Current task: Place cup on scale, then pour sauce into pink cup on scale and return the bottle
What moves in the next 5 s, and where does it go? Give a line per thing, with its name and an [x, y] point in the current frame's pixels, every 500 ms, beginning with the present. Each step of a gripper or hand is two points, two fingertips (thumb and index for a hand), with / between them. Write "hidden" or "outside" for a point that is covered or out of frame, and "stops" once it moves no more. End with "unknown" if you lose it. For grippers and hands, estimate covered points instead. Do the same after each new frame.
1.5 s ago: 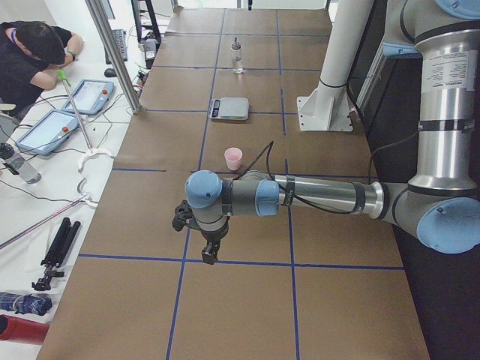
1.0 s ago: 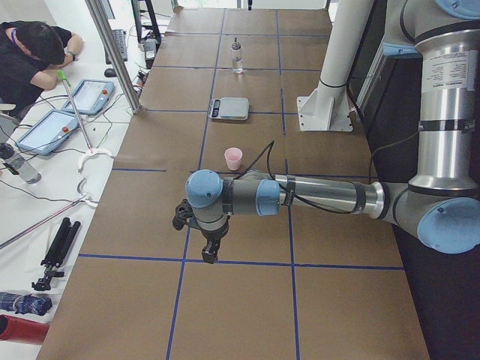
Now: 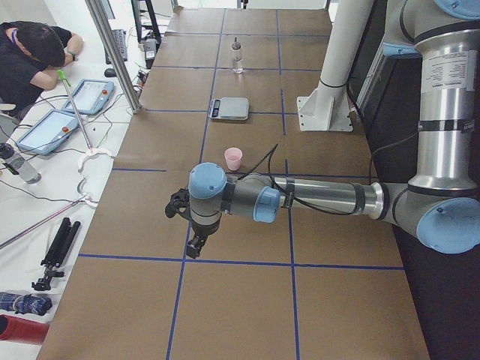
pink cup: [233, 158] [233, 158] [233, 158] [233, 158] [233, 158] [233, 158] [233, 158] [233, 156] [230, 131] [230, 113] [231, 98]
robot's left gripper: [194, 248]/[210, 225] [166, 202]/[188, 186] [177, 187]/[197, 171] [200, 167]/[211, 149] [212, 170]/[219, 153] [224, 170]/[229, 158] [232, 167]/[237, 155] [234, 164]/[236, 160] [230, 143]/[230, 142] [226, 102]/[226, 102] [229, 96]/[229, 95]
robot's right gripper: [243, 12]/[241, 6] [235, 11]/[231, 4] stops

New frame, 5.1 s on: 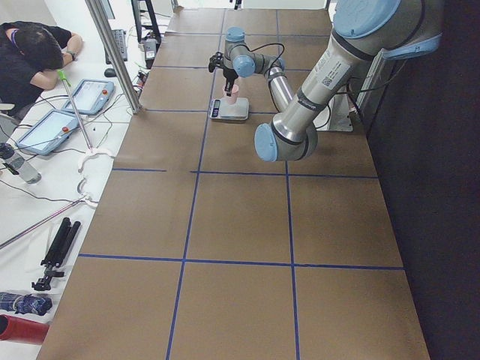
robot's left gripper: [230, 96]/[230, 96] [230, 99]/[231, 99] [229, 103]/[232, 94] [222, 108]/[229, 96] [206, 130]/[218, 120] [188, 191]/[199, 174] [199, 271]/[212, 244] [205, 276]/[218, 248] [204, 274]/[217, 247] stops
robot's right gripper: [236, 12]/[231, 6] [236, 12]/[231, 6] [236, 12]/[231, 6] [234, 10]/[230, 5] [235, 12]/[233, 10] [240, 24]/[239, 21] [247, 35]/[246, 31] [250, 53]/[250, 46] [248, 64]/[248, 57] [246, 64]/[246, 57] [243, 63]/[243, 55]

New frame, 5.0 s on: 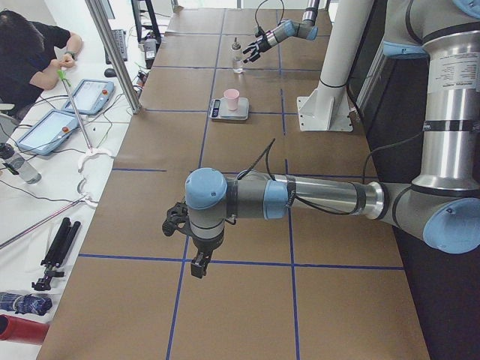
human hand with wristwatch on the right: [60, 61]/[59, 67] [63, 50]/[65, 53] [67, 39]/[71, 39] [63, 46]/[66, 48] [58, 61]/[57, 66] [59, 63]/[58, 68] [60, 65]/[59, 71] [62, 67]/[63, 72] [66, 67]/[69, 73] [64, 66]/[68, 72] [62, 66]/[65, 72]
robot's left gripper: [203, 272]/[216, 245] [202, 272]/[216, 244] [203, 272]/[216, 245] [203, 271]/[216, 244] [202, 268]/[216, 241] [202, 268]/[215, 241] [205, 272]/[218, 245] [212, 279]/[223, 251] [215, 273]/[224, 245] stops
robot's right gripper: [244, 63]/[243, 55] [241, 63]/[241, 54] [238, 61]/[238, 52] [235, 60]/[235, 52] [233, 59]/[234, 51] [230, 58]/[231, 52] [229, 57]/[230, 51] [229, 58]/[229, 52] [229, 58]/[229, 52] [229, 57]/[228, 48] [228, 57]/[226, 48]

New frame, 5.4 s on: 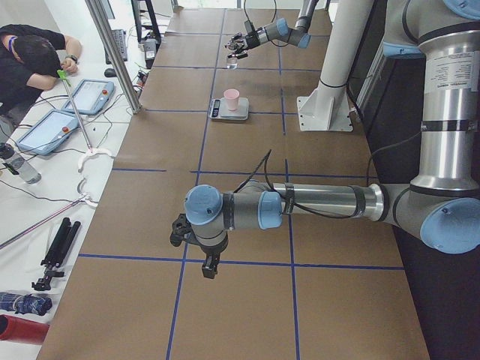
clear glass sauce bottle: [232, 55] [231, 56] [231, 57] [231, 62] [230, 65] [228, 67] stops
robot's right gripper: [227, 58]/[225, 49] [225, 65]/[223, 55] [226, 65]/[223, 53] [227, 72]/[224, 60] [226, 74]/[223, 63] [223, 78]/[220, 67] [222, 78]/[219, 68] [221, 76]/[218, 67] stops

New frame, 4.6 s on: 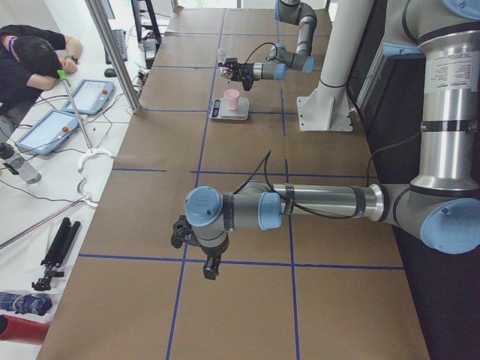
clear glass sauce bottle: [224, 66] [224, 66] [224, 66] [224, 66] [224, 66] [225, 67] [225, 69] [226, 72] [228, 75] [229, 72] [230, 68]

